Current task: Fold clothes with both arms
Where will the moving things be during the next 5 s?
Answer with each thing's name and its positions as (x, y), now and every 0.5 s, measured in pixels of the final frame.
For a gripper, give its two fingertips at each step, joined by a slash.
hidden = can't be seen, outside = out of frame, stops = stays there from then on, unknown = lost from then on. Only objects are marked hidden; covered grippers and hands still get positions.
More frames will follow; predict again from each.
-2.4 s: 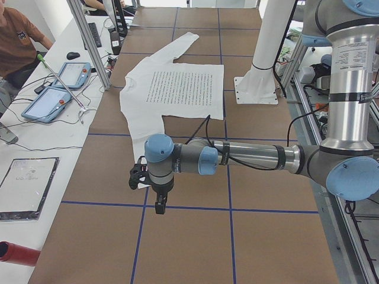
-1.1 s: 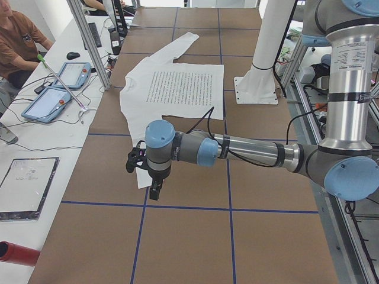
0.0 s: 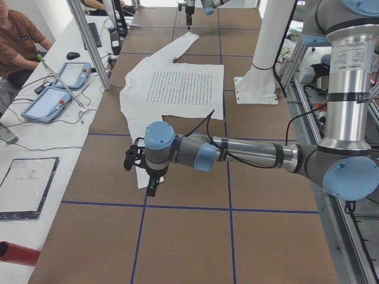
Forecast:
robot's right gripper: (189, 29)/(188, 25) (191, 34)/(189, 29) (192, 36)/(190, 32) (192, 36)/(191, 32) (190, 36)/(189, 34) (188, 34)/(188, 33) (185, 32)/(184, 32) (171, 33)/(171, 33) (157, 41)/(157, 41) (156, 64)/(156, 64) (158, 80)/(158, 80)

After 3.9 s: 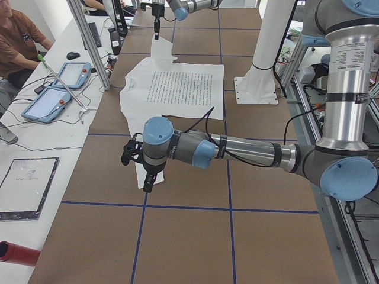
robot's left gripper: (149, 188)/(156, 168) (149, 188)/(155, 168) (149, 188)/(155, 168) (148, 187)/(154, 167) (148, 188)/(154, 167) (146, 187)/(152, 167) (150, 189)/(153, 169) (152, 191)/(155, 174) (148, 189)/(151, 173) (145, 189)/(148, 175) (147, 190)/(149, 177)
robot's right gripper: (158, 39)/(158, 39) (156, 60)/(156, 60) (158, 78)/(158, 78) (158, 90)/(158, 90) (157, 99)/(157, 95) (157, 97)/(157, 91) (160, 80)/(161, 72) (166, 55)/(165, 48) (171, 36)/(169, 28) (174, 32)/(173, 25) (174, 32)/(173, 25)

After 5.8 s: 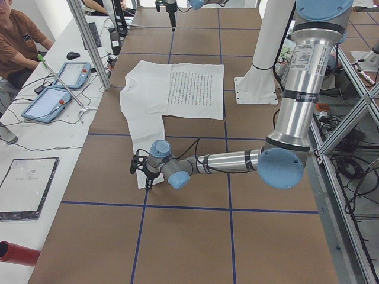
white long-sleeved shirt: (165, 102) (165, 102) (165, 102) (166, 100) (167, 98) (169, 95) (170, 92) (171, 89) stops
robot's left gripper: (147, 187)/(149, 178) (148, 188)/(149, 179) (148, 185)/(149, 181) (149, 173)/(149, 172) (144, 140)/(144, 139) (143, 87)/(143, 86) (152, 45)/(152, 45) (165, 42)/(165, 41) (166, 57)/(166, 57) (175, 64)/(175, 63) (181, 64)/(181, 64)
robot's right gripper: (174, 32)/(173, 25) (174, 31)/(173, 24) (174, 31)/(173, 24) (175, 31)/(173, 24) (180, 30)/(178, 23) (186, 29)/(185, 22) stops

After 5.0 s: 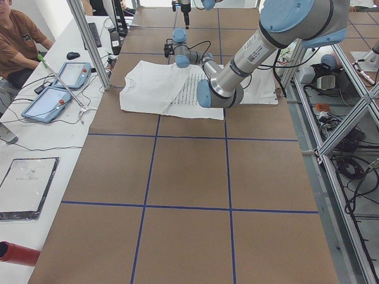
robot's left gripper: (181, 64)/(181, 64) (183, 64)/(183, 62) (183, 68)/(184, 56) (186, 77)/(186, 66) (189, 89)/(191, 77) (191, 97)/(193, 85) stops
robot's right gripper: (188, 29)/(186, 22) (187, 30)/(186, 23) (187, 30)/(186, 24) (187, 34)/(187, 29) (197, 49)/(197, 43) (211, 61)/(211, 55) (220, 67)/(219, 60) (220, 68)/(220, 62) (221, 68)/(221, 64) stops

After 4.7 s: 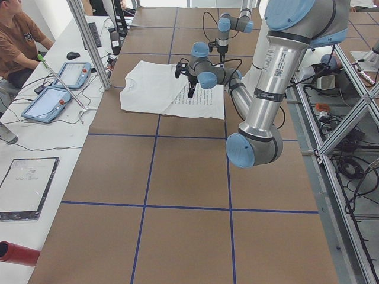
robot's left gripper: (190, 98)/(193, 85) (190, 99)/(193, 87) (199, 108)/(200, 95) (217, 114)/(215, 102) (221, 119)/(218, 108) (222, 120)/(220, 111) (223, 120)/(221, 112) (223, 120)/(221, 114) (222, 118)/(222, 115) (222, 113)/(222, 112) (226, 104)/(226, 103)
robot's right gripper: (222, 67)/(222, 66) (222, 66)/(222, 65) (219, 63)/(219, 63) (218, 62)/(218, 62) (217, 61)/(217, 61) (216, 62)/(216, 61) (216, 62)/(216, 61) (216, 61)/(216, 61) (215, 61)/(215, 61) stops

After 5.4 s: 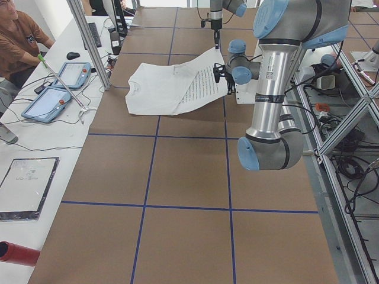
white long-sleeved shirt: (177, 86) (181, 87) (185, 89) (186, 90) (180, 92) (179, 92) (176, 92) (174, 92) stops
robot's left gripper: (229, 96)/(228, 95) (238, 87)/(237, 86) (245, 82)/(245, 82) (231, 84)/(231, 83) (211, 90)/(211, 90) (200, 93)/(200, 92) (179, 98)/(179, 98) (170, 96)/(170, 96) (165, 101)/(165, 100) (158, 108)/(158, 108) (154, 112)/(154, 112)
robot's right gripper: (216, 51)/(216, 51) (223, 43)/(223, 43) (226, 42)/(226, 42) (213, 43)/(213, 43) (197, 44)/(197, 44) (191, 45)/(191, 45) (188, 45)/(188, 45) (180, 46)/(181, 46) (173, 49)/(173, 49) (167, 54)/(167, 54) (164, 57)/(164, 56)

